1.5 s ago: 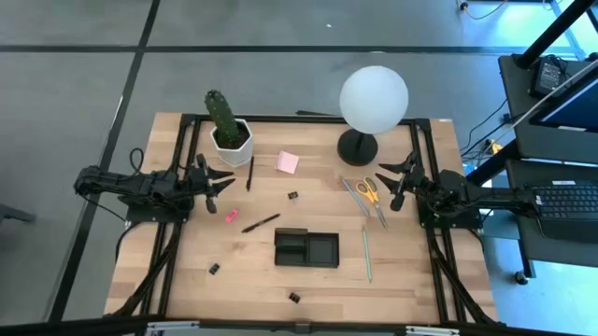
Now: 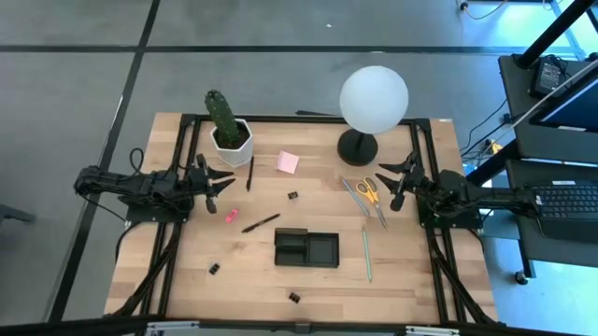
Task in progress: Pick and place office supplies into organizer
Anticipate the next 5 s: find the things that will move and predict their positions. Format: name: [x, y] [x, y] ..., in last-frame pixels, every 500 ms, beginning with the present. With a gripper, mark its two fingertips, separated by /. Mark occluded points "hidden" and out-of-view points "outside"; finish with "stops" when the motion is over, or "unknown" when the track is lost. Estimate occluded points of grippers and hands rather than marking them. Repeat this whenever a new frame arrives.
robot's left gripper: [234, 174]/[235, 179] [234, 174]/[235, 179] [234, 174]/[235, 179] [234, 174]/[235, 179] [234, 174]/[235, 179] [234, 174]/[235, 179] [235, 177]/[236, 183] [235, 178]/[237, 189] [237, 180]/[238, 192] [251, 195]/[250, 207] [250, 215]/[251, 226]

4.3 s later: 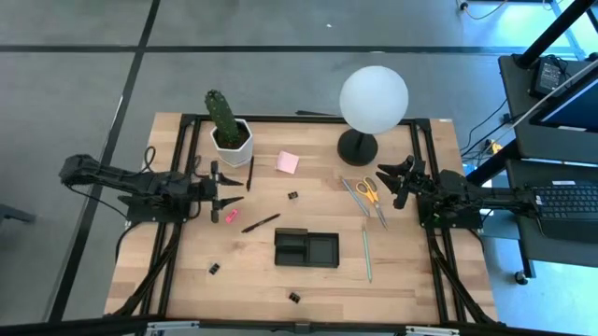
robot's left gripper: [245, 186]/[245, 198] [249, 205]/[249, 216] [251, 225]/[252, 235] [245, 228]/[248, 237] [247, 222]/[251, 230] [246, 224]/[250, 232] [245, 227]/[249, 236] [248, 228]/[250, 233] stops

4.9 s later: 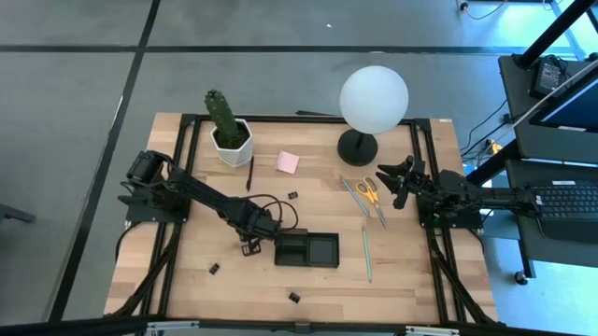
black pen: hidden [263, 218] [269, 217] [281, 214] [289, 212] [290, 214] [289, 220] [289, 227] [289, 235] hidden hidden
robot's left gripper: [251, 229]/[251, 232] [248, 225]/[248, 228] [254, 218]/[254, 221] [272, 203]/[271, 207] [290, 197]/[288, 198] [293, 199]/[291, 198] [298, 203]/[296, 201] [302, 211]/[301, 208] [300, 227]/[299, 224] [304, 232]/[303, 228] [305, 233]/[302, 228]

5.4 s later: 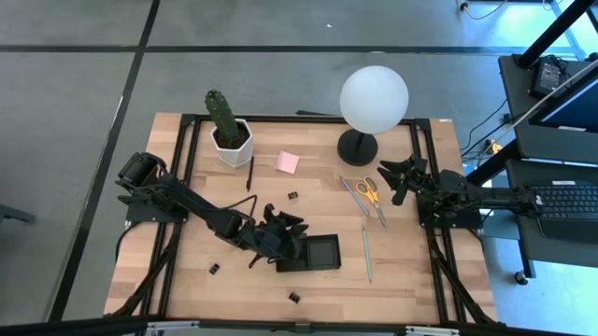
robot's left gripper: [309, 224]/[305, 219] [293, 194]/[293, 197] [273, 188]/[277, 192] [274, 228]/[274, 232] [226, 240]/[229, 243] [206, 252]/[210, 254] [210, 259]/[214, 261] [209, 264]/[212, 266] [209, 264]/[213, 266] [210, 268]/[213, 270] [212, 272]/[212, 272]

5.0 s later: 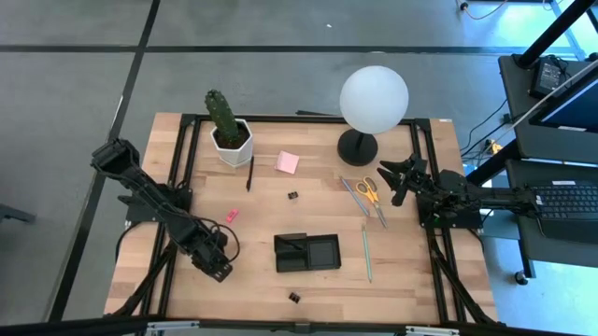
black binder clip: hidden [265, 259] [282, 261] stops
robot's left gripper: [212, 272]/[212, 272] [262, 262]/[262, 262] [282, 268]/[282, 268] [282, 266]/[282, 266] [280, 265]/[280, 265] [278, 267]/[278, 270] [280, 264]/[279, 269] [288, 244]/[287, 256] [284, 225]/[283, 237] [241, 205]/[247, 214] [229, 207]/[237, 213]

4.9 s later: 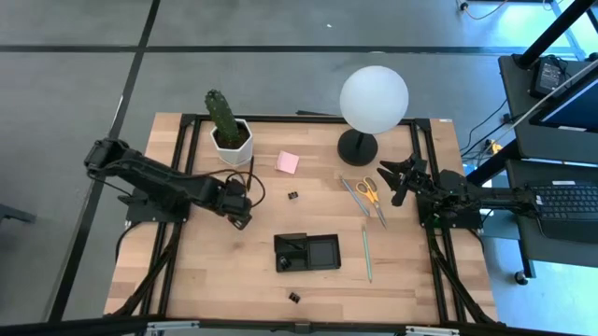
pink eraser: hidden hidden hidden [231, 216] hidden hidden hidden [266, 254] [276, 259] [287, 265] [292, 263]
robot's left gripper: [230, 206]/[238, 213] [228, 211]/[235, 218] [228, 213]/[236, 220] [230, 215]/[238, 222] [232, 217]/[236, 220] [233, 217]/[236, 220] [243, 220]/[245, 224] [270, 254]/[270, 259] [283, 266]/[283, 271] [291, 265]/[292, 271] [293, 257]/[294, 262]

